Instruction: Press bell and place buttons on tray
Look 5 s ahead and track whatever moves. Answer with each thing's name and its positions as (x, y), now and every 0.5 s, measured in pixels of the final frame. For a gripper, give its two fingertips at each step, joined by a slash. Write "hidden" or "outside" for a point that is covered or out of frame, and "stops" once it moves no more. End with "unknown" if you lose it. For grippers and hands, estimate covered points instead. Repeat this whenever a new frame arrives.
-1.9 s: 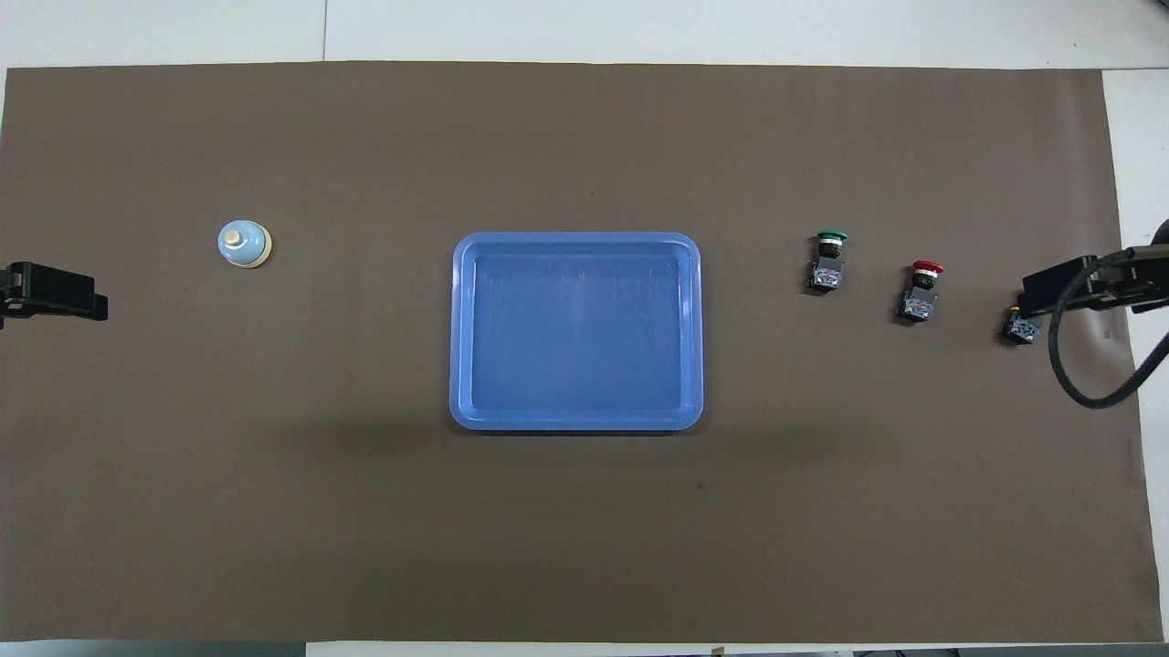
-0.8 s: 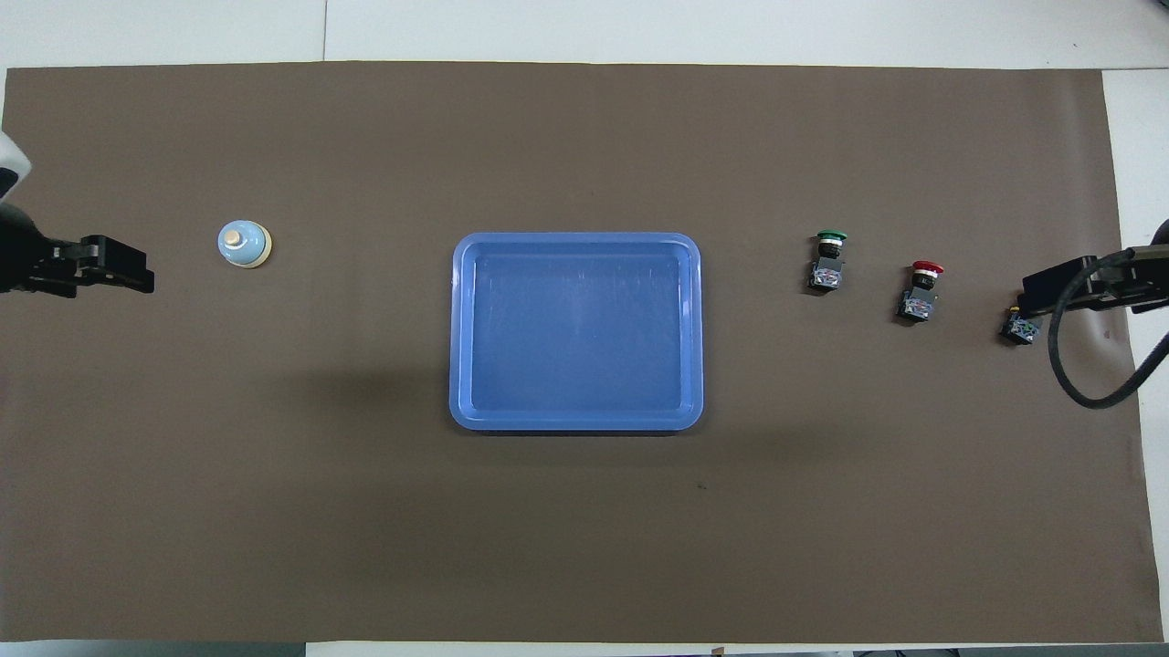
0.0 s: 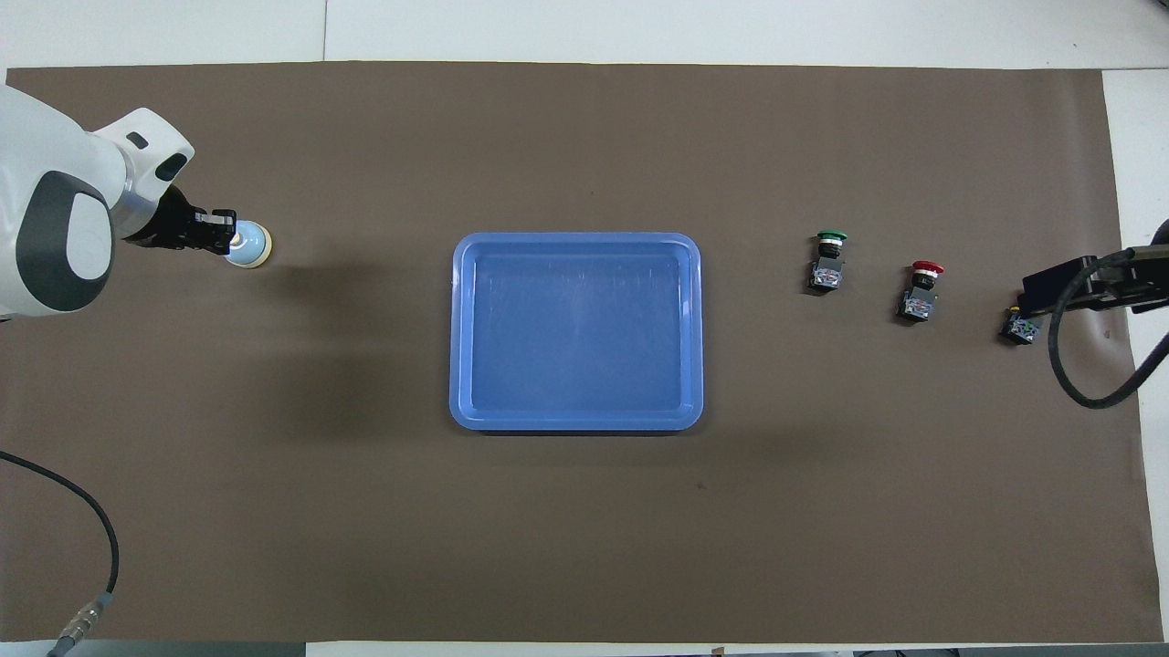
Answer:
robot's left gripper: (218, 244)/(217, 244) (218, 237)/(217, 237) (220, 234)/(220, 234) (225, 234)/(225, 234) (223, 236)/(223, 236) (159, 253)/(159, 253) (90, 283)/(89, 283) (73, 315)/(72, 316) (95, 317)/(23, 326) (110, 332)/(12, 343) (116, 336)/(18, 346)
robot's right gripper: (1135, 298)/(1029, 304) (1135, 298)/(1029, 304) (1135, 298)/(1029, 304) (1135, 298)/(1029, 304) (1137, 299)/(1031, 305) (1137, 299)/(1031, 305) (1060, 298)/(964, 301) (938, 279)/(863, 277) (880, 267)/(814, 262) (848, 272)/(789, 265) (833, 268)/(805, 263)

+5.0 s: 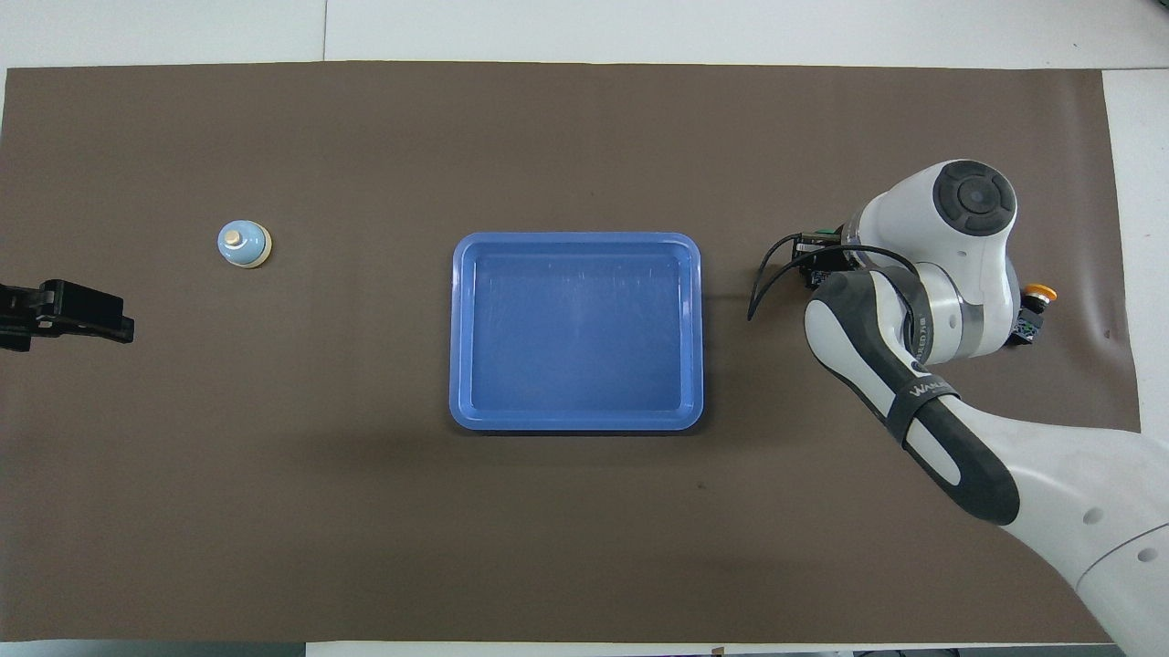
green push button: (826, 259) hidden hidden hidden hidden (636, 328) stops
red push button: hidden hidden (921, 292) (921, 292) (921, 292) (921, 292) hidden hidden (921, 292) (918, 290) (885, 262)
robot's right gripper: (834, 268)/(805, 264) (822, 254)/(793, 251) (690, 288)/(659, 283) (643, 334)/(616, 329) (646, 339)/(619, 334) (719, 307)/(656, 287) (904, 262)/(832, 242) (988, 286)/(920, 265) (966, 312)/(902, 292) (946, 319)/(906, 307) (918, 295)/(888, 288)

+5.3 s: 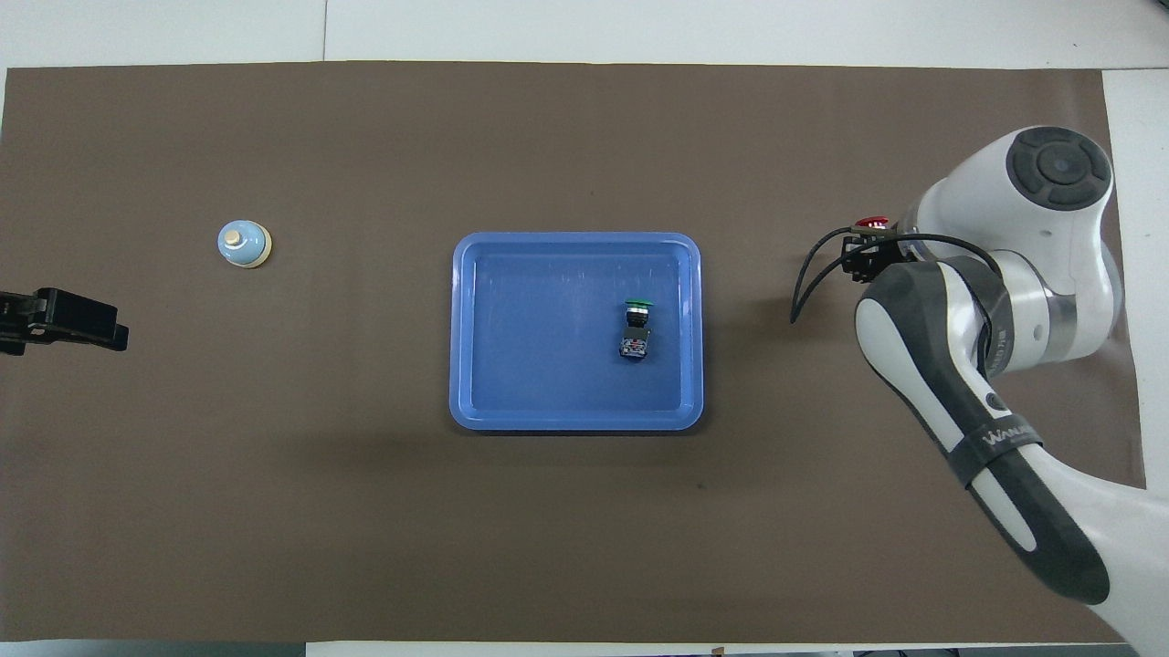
red push button: (868, 248) hidden hidden hidden hidden (572, 318) stops
robot's right gripper: (870, 270)/(838, 266) (674, 297)/(642, 292) (579, 332)/(550, 329) (588, 340)/(561, 336) (648, 317)/(583, 300) (878, 251)/(801, 229) (1061, 270)/(984, 251) (1084, 317)/(1015, 296) (1070, 316)/(1008, 288) (1057, 324)/(1004, 297) (1026, 317)/(1000, 304)

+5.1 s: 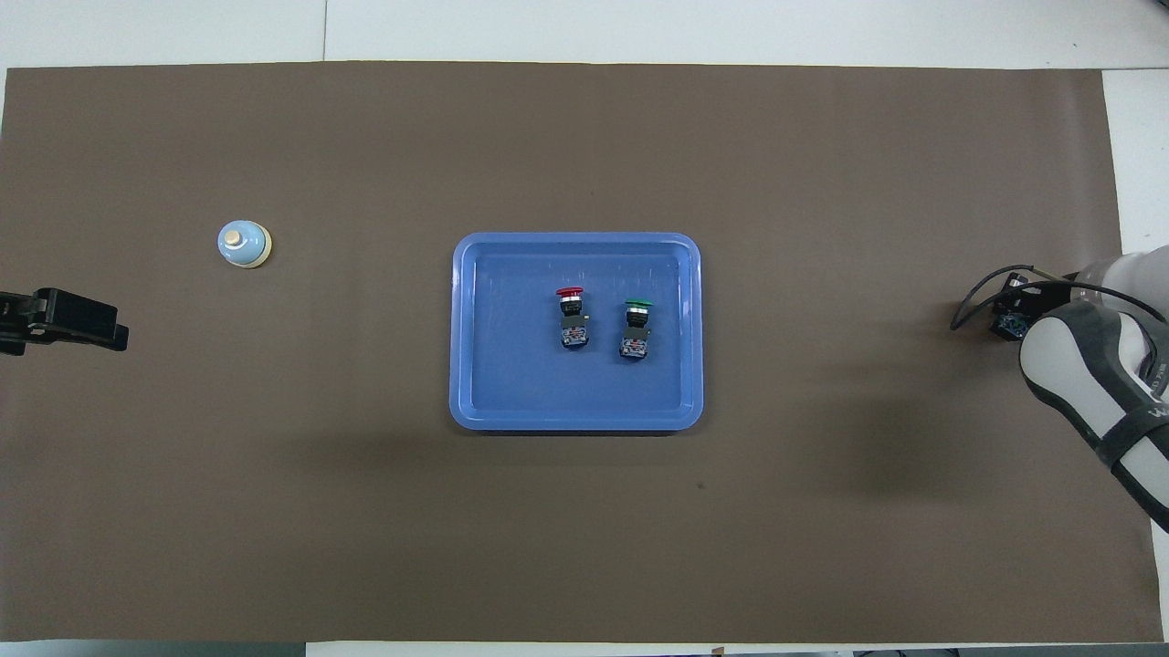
yellow push button: (1016, 312) (887, 258) hidden hidden hidden hidden hidden hidden (519, 358) stops
robot's right gripper: (1014, 312)/(987, 299) (901, 264)/(869, 254) (677, 291)/(645, 281) (560, 331)/(530, 322) (535, 348)/(506, 342) (531, 361)/(503, 356) (557, 357)/(494, 344) (665, 284)/(592, 262) (884, 216)/(798, 203) (1025, 219)/(931, 217) (1151, 287)/(1043, 286)

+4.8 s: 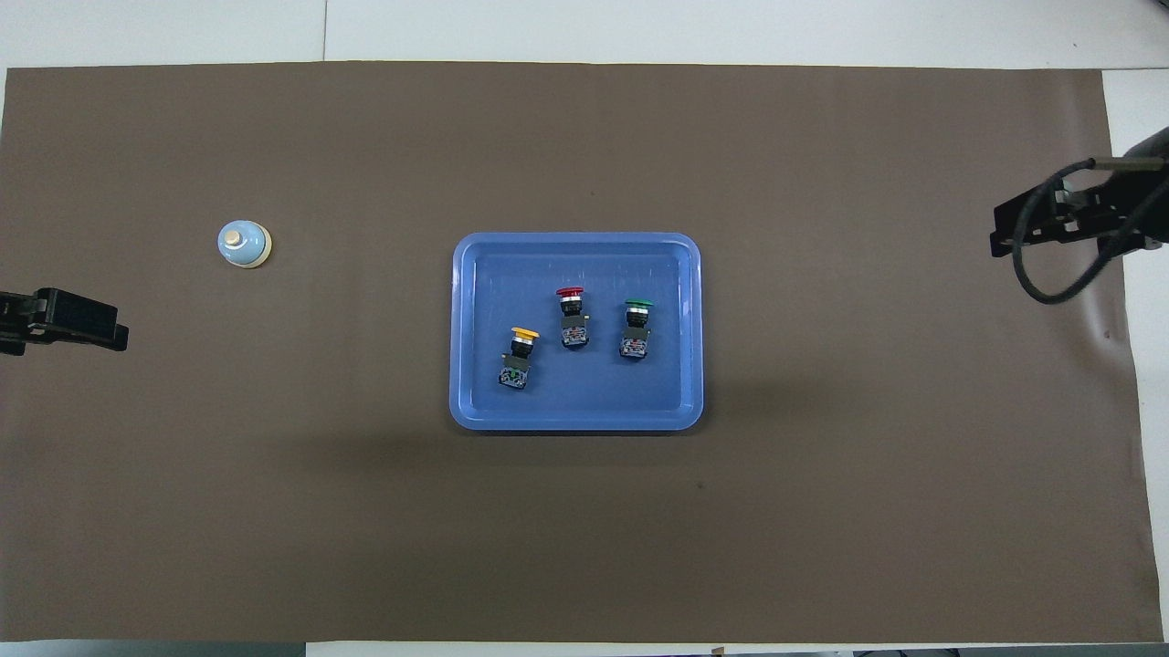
robot's left gripper: (110, 342)/(12, 348) (110, 342)/(12, 348) (111, 342)/(13, 348) (133, 311)/(77, 314) (192, 267)/(191, 267) (201, 247)/(200, 247) (211, 236)/(211, 236) (226, 236)/(225, 236) (227, 235)/(226, 236) (174, 224)/(173, 224) (90, 257)/(33, 270)
robot's right gripper: (1100, 244)/(997, 241) (1144, 304)/(1037, 306) (1114, 295)/(1014, 295) stops

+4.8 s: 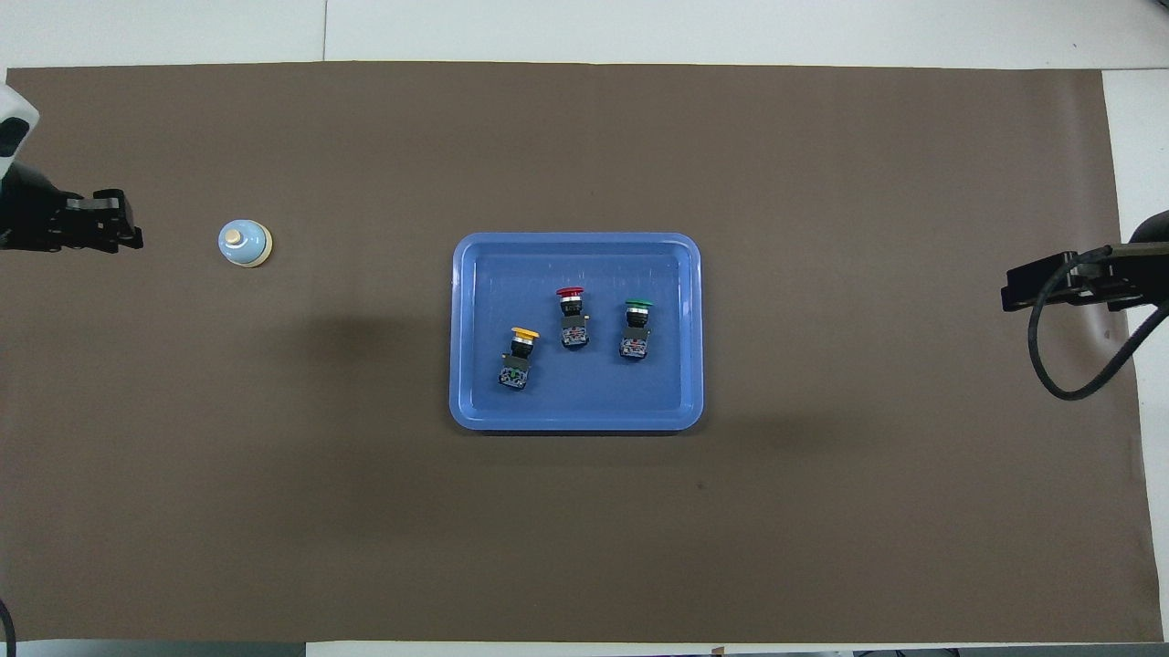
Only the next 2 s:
robot's left gripper: (128, 237)/(109, 241) (68, 271)/outside (77, 289)/outside (88, 307)/outside (97, 320)/(2, 324)

